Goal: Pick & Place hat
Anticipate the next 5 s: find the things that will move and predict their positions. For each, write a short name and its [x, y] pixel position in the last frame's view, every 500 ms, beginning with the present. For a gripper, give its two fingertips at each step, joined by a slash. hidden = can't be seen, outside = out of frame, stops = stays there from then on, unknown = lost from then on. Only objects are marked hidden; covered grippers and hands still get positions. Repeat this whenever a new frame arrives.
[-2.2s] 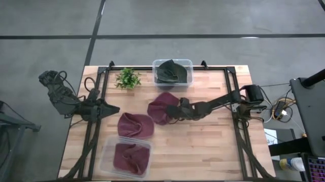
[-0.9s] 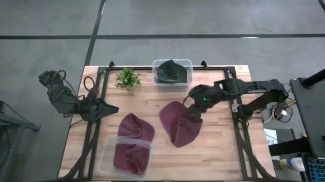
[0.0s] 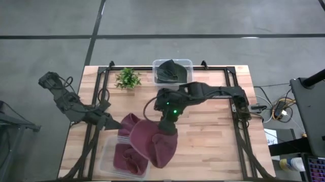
maroon baseball cap: [154, 143] [153, 145] [152, 148] [148, 150] [146, 151] [141, 153] [136, 153] [131, 152] [130, 154] stops
robot's left gripper: [123, 126]/[123, 127] [128, 133]/[129, 134] [127, 136]/[128, 137] [131, 137]/[132, 138] [132, 139]/[132, 139] [123, 143]/[123, 143] [117, 141]/[117, 141] [114, 141]/[114, 141] [114, 148]/[115, 148] [103, 153]/[107, 154] [104, 149]/[107, 149]
robot's right gripper: [161, 129]/[161, 129] [157, 132]/[157, 132] [160, 137]/[160, 137] [155, 135]/[155, 135] [154, 136]/[154, 135] [165, 133]/[165, 130] [173, 125]/[173, 118] [174, 119]/[173, 112] [172, 113]/[172, 106] [173, 114]/[173, 108] [169, 119]/[169, 114]

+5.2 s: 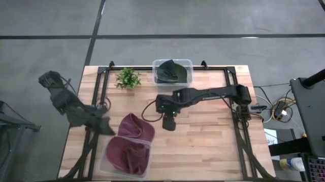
maroon baseball cap: [136, 128] [136, 128] [136, 128] [136, 128] [136, 128] [130, 117] [124, 97] [122, 69] [120, 42] [119, 35] [118, 34]
robot's left gripper: [112, 136]/[115, 135] [114, 111]/[114, 111] [114, 110]/[113, 110] [113, 110]/[113, 110] [112, 109]/[112, 109] [112, 109]/[112, 109] [112, 109]/[111, 109] [113, 96]/[112, 97] [106, 77]/[107, 79] [102, 72]/[105, 75] [109, 74]/[114, 79]
robot's right gripper: [164, 122]/[165, 117] [156, 123]/[158, 120] [152, 125]/[155, 123] [149, 125]/[151, 123] [149, 125]/[149, 125] [141, 116]/[141, 116] [140, 95]/[140, 95] [139, 74]/[139, 74] [139, 53]/[139, 53] [136, 47]/[136, 47] [132, 50]/[132, 50]

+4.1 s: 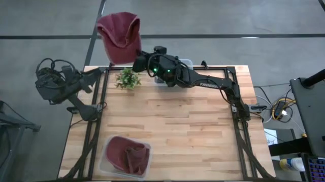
maroon baseball cap: [120, 36] [119, 35] [117, 33] [117, 34] [116, 38] [121, 38] [112, 33] [104, 54] [119, 127] [125, 148] [127, 153]
robot's left gripper: [103, 74]/[105, 76] [103, 73]/[107, 76] [111, 74]/[116, 78] [110, 67]/[114, 72] [110, 63]/[114, 68] [107, 60]/[108, 60] [97, 53]/[97, 53] [97, 78]/[97, 78] [103, 126]/[103, 126] [101, 147]/[101, 147] [114, 154]/[114, 154]
robot's right gripper: [138, 51]/[138, 51] [136, 46]/[136, 46] [131, 51]/[131, 51] [131, 53]/[131, 53] [129, 57]/[129, 57] [128, 59]/[128, 59] [119, 81]/[121, 78] [156, 96]/[159, 91] [177, 82]/[180, 77] [174, 84]/[176, 78] [173, 85]/[175, 79]

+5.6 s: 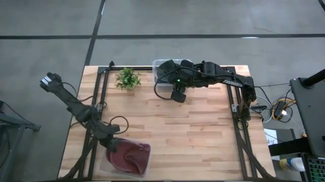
robot's left gripper: [116, 152]/[116, 153] [114, 152]/[116, 153] [111, 153]/[113, 154] [114, 141]/[115, 141] [120, 117]/[119, 118] [117, 104]/[117, 105] [112, 95]/[112, 96] [118, 113]/[118, 113] [122, 115]/[122, 116] [123, 113]/[123, 113] [127, 109]/[127, 109]
robot's right gripper: [173, 84]/[175, 79] [172, 85]/[174, 80] [172, 86]/[174, 81] [172, 87]/[174, 83] [155, 95]/[155, 95] [150, 95]/[150, 95] [176, 101]/[176, 101] [187, 111]/[187, 111] [198, 112]/[198, 112] stops

